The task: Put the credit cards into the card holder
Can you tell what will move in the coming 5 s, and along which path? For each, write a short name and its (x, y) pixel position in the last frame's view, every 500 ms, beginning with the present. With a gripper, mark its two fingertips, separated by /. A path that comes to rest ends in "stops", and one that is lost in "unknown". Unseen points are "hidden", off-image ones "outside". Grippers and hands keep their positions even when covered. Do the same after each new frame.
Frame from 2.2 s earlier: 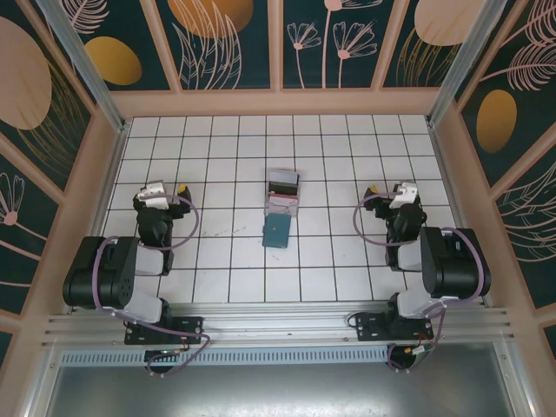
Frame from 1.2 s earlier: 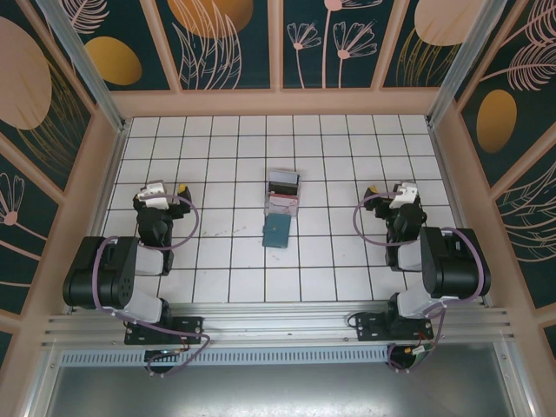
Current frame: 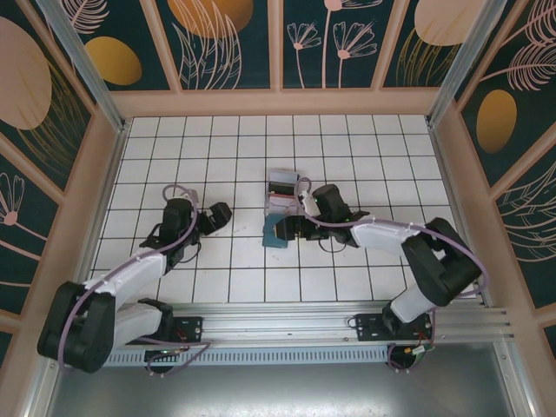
teal card holder: (277, 230) (269, 232) (255, 232) (250, 230) (249, 233) (247, 239) (247, 240) (248, 239) (249, 239) (251, 239) (254, 238)
robot's left gripper: (206, 221)/(227, 209) (225, 231)/(246, 221) (210, 228)/(233, 215) (211, 233)/(233, 217) (199, 244)/(216, 223) (203, 241)/(219, 222) (211, 236)/(222, 225) (226, 235)/(237, 224) (229, 229)/(239, 220) (233, 229)/(240, 223) (236, 220)/(243, 215)
robot's right gripper: (276, 232)/(295, 231) (271, 227)/(291, 226) (239, 235)/(257, 232) (235, 205)/(252, 203) (230, 216)/(248, 212) (250, 241)/(269, 238) (245, 234)/(262, 228) (246, 240)/(261, 232) (250, 236)/(258, 232) (259, 232)/(262, 232) (259, 230)/(269, 229)

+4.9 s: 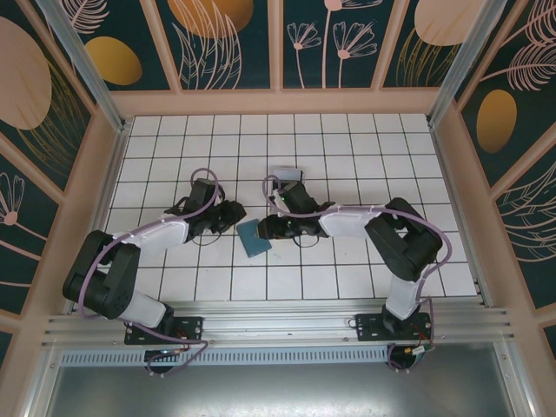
teal card holder: (254, 238) (254, 238) (254, 239) (258, 242) (260, 244) (263, 241) (268, 235) (278, 232) (279, 233) (280, 235) (282, 237)
robot's left gripper: (237, 219)/(244, 214) (234, 217)/(241, 212) (219, 218)/(226, 212) (220, 221)/(227, 214) (223, 217)/(230, 211) (227, 216)/(234, 210) (237, 213)/(244, 207) (245, 211)/(252, 206) (258, 217)/(269, 211) (261, 231)/(271, 226) (256, 234)/(268, 228)
robot's right gripper: (259, 233)/(269, 232) (244, 232)/(251, 224) (250, 243)/(257, 230) (256, 249)/(263, 239) (260, 250)/(267, 240) (264, 242)/(266, 240) (273, 206)/(276, 205) (287, 216)/(289, 215) (286, 210)/(289, 210) (287, 210)/(289, 209) (308, 230)/(311, 230)

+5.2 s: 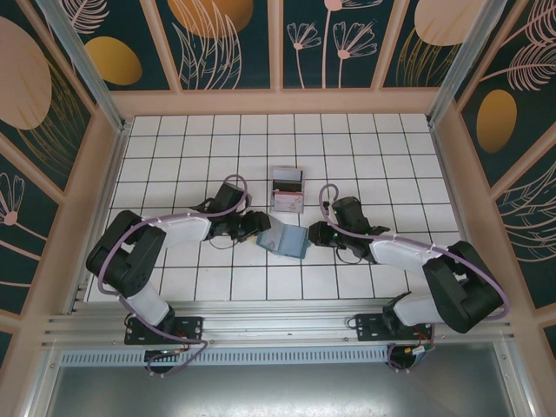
robot's left gripper: (258, 233)/(269, 227) (267, 227)/(268, 226) (266, 225)/(268, 225) (266, 225)/(267, 225) (266, 225)/(267, 224) (267, 225)/(268, 225) (266, 225)/(267, 225) (256, 235)/(264, 231) (238, 228)/(247, 222) (242, 225)/(250, 220) (245, 221)/(253, 216)
robot's right gripper: (309, 233)/(312, 233) (310, 232)/(319, 233) (293, 209)/(304, 210) (292, 230)/(303, 234) (293, 231)/(306, 234) (287, 227)/(299, 231) (268, 225)/(280, 227) (266, 228)/(277, 231) (264, 228)/(275, 231) (261, 225)/(273, 228) (262, 220)/(275, 223)

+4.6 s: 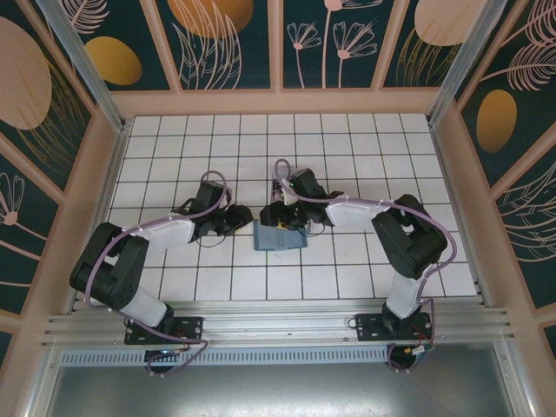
robot's left gripper: (244, 224)/(252, 219) (246, 216)/(254, 211) (257, 200)/(265, 196) (266, 190)/(274, 186) stops
robot's right gripper: (260, 222)/(272, 225) (269, 212)/(281, 214) (301, 170)/(315, 172) (293, 173)/(308, 173) (286, 176)/(301, 175) (287, 176)/(301, 175) (290, 172)/(303, 171) (291, 169)/(303, 168) (285, 177)/(300, 174) stops

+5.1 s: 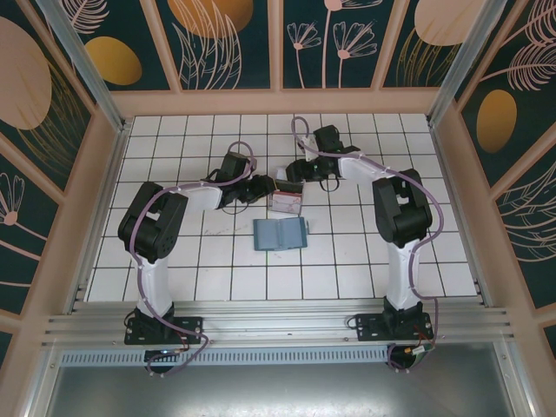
white credit card with black stripe: (290, 175) (290, 173) (291, 171) (291, 170) (291, 169) (290, 174) (284, 207) (290, 228) (288, 238) (284, 234) (283, 232)
robot's left gripper: (267, 193)/(274, 189) (267, 193)/(274, 189) (267, 193)/(274, 189) (267, 193)/(274, 189) (267, 193)/(274, 189) (266, 196)/(273, 192) (253, 198)/(262, 193) (248, 238)/(257, 233) (252, 235)/(256, 233) stops
robot's right gripper: (289, 176)/(301, 175) (290, 172)/(301, 171) (292, 169)/(301, 168) (294, 167)/(299, 167) (294, 164)/(295, 164) (296, 165)/(296, 165) (285, 219)/(285, 219) (299, 238)/(300, 238) (294, 238)/(294, 239) (288, 233)/(288, 233) (287, 230)/(287, 230)

